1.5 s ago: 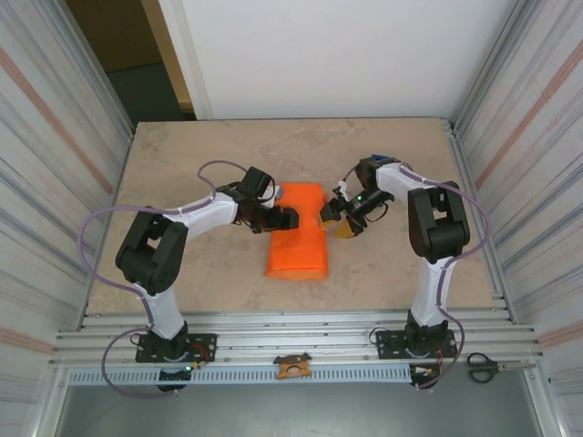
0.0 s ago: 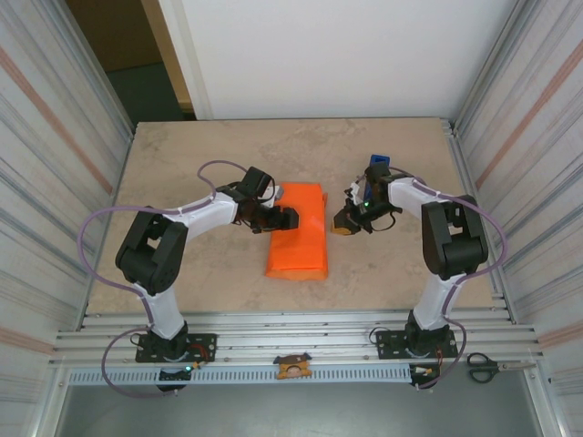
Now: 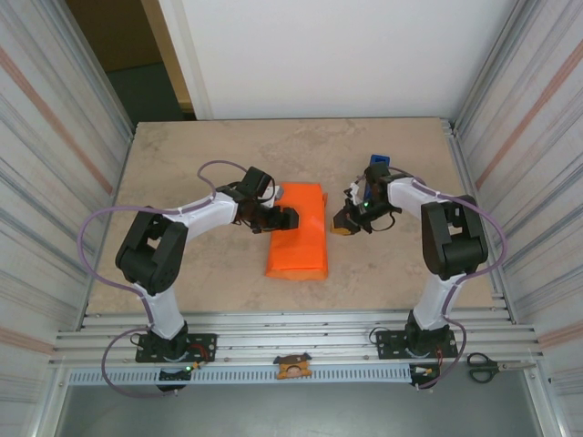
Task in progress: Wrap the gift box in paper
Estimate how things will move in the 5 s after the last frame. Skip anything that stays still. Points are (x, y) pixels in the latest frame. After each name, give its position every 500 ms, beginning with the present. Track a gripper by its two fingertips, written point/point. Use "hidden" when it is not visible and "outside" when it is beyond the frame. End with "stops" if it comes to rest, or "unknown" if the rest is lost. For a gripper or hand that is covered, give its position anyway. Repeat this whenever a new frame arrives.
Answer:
robot's left gripper: (275, 231)/(296, 229) (275, 231)/(296, 229) (276, 229)/(296, 227) (276, 229)/(296, 227) (276, 229)/(296, 227) (276, 229)/(296, 227) (273, 229)/(297, 227) (270, 229)/(293, 224) (260, 229)/(285, 225) (249, 229)/(275, 227) (261, 224)/(285, 221)
robot's right gripper: (331, 230)/(331, 230) (328, 231)/(329, 232) (326, 215)/(334, 220) (316, 217)/(324, 223) (320, 228)/(329, 233) (319, 228)/(327, 233) (319, 213)/(333, 221) (310, 207)/(320, 214) (319, 202)/(344, 205) (332, 234)/(354, 234) (318, 251)/(331, 247)

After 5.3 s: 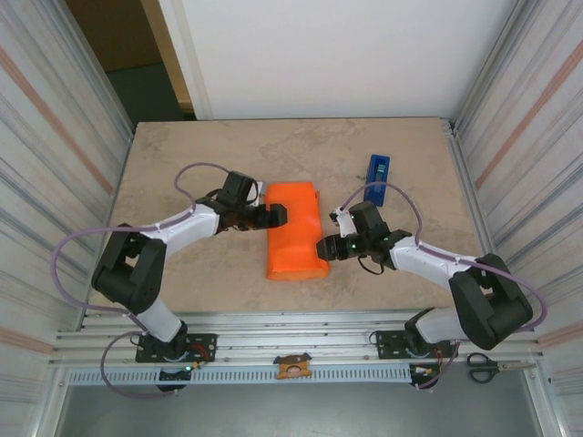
robot's right gripper: (316, 248)/(328, 245) (317, 251)/(327, 248) (318, 251)/(326, 249) (319, 254)/(323, 253) (322, 253)/(322, 253) (320, 254)/(325, 253) (324, 259)/(325, 259) (322, 261)/(327, 260) (325, 265)/(327, 265) (334, 253)/(351, 250) (309, 218)/(332, 220)

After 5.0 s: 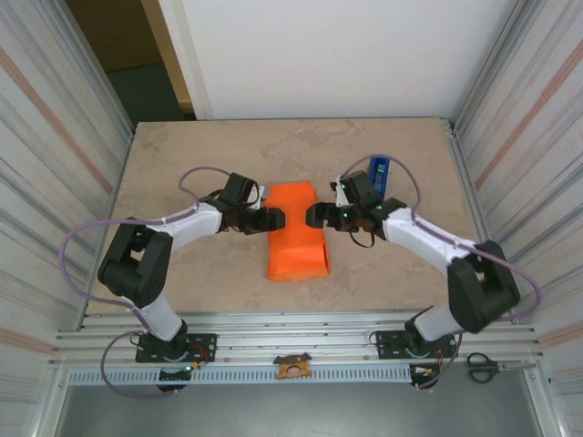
robot's left gripper: (268, 227)/(284, 224) (268, 228)/(285, 225) (269, 231)/(290, 231) (266, 254)/(285, 258) (269, 253)/(282, 255) (269, 256)/(280, 258) (266, 259)/(275, 260) (271, 259)/(272, 259) (268, 261)/(275, 261) (268, 265)/(274, 266) (272, 270)/(274, 270)
robot's right gripper: (309, 218)/(332, 220) (305, 224)/(326, 227) stops

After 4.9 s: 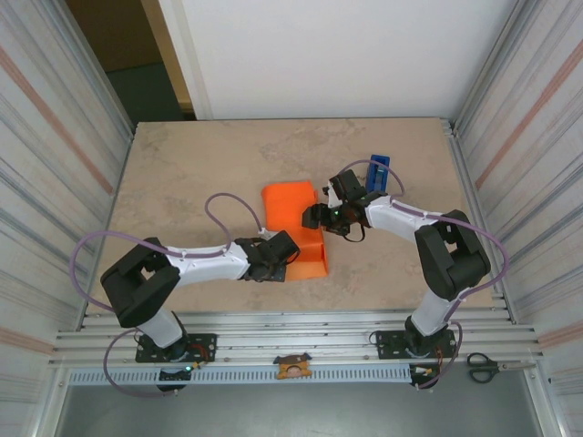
robot's left gripper: (272, 270)/(273, 270) (273, 272)/(274, 273) (264, 256)/(286, 260) (256, 226)/(281, 223) (261, 228)/(282, 224) (272, 217)/(293, 229) (284, 228)/(297, 254) (283, 228)/(294, 252) stops
robot's right gripper: (305, 224)/(323, 228) (304, 224)/(323, 228) (304, 224)/(324, 227) (322, 210)/(340, 214) (343, 263)/(344, 263) (334, 263)/(335, 263) (329, 258)/(330, 259) (328, 259)/(329, 259) (322, 257)/(322, 258) (318, 253)/(318, 253) (318, 250)/(319, 251)

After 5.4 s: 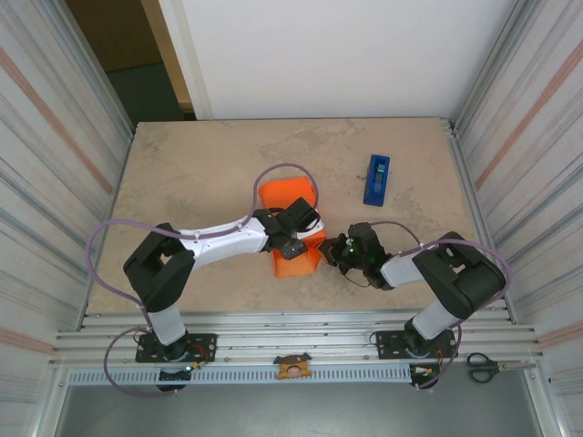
robot's left gripper: (286, 225)/(296, 246) (286, 225)/(296, 245) (286, 225)/(297, 245) (286, 225)/(297, 245) (286, 226)/(297, 245) (286, 226)/(297, 245) (286, 226)/(297, 245) (286, 226)/(297, 245) (286, 226)/(297, 245) (286, 225)/(299, 246) (298, 217)/(315, 244)
robot's right gripper: (317, 246)/(317, 247) (314, 248)/(315, 248) (314, 248)/(314, 249) (309, 260)/(309, 260) (309, 265)/(309, 265) (330, 248)/(330, 248) (322, 248)/(322, 248) (320, 245)/(321, 245) (312, 257)/(312, 257) (309, 265)/(309, 265) (355, 234)/(355, 234)

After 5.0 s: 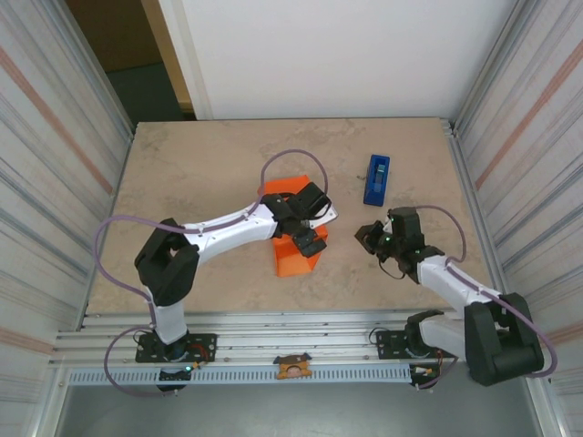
robot's left gripper: (299, 217)/(315, 244) (251, 206)/(278, 212) (263, 221)/(284, 214) (259, 221)/(280, 215) (239, 238)/(248, 234) (249, 250)/(251, 249) (260, 260)/(261, 259) (265, 264)/(266, 264) (274, 260)/(275, 259) (279, 257)/(279, 257) (279, 254)/(279, 254)
robot's right gripper: (355, 233)/(355, 234) (330, 204)/(339, 212) (311, 218)/(321, 228) (314, 216)/(330, 227) (297, 210)/(320, 220) (298, 217)/(322, 226) stops

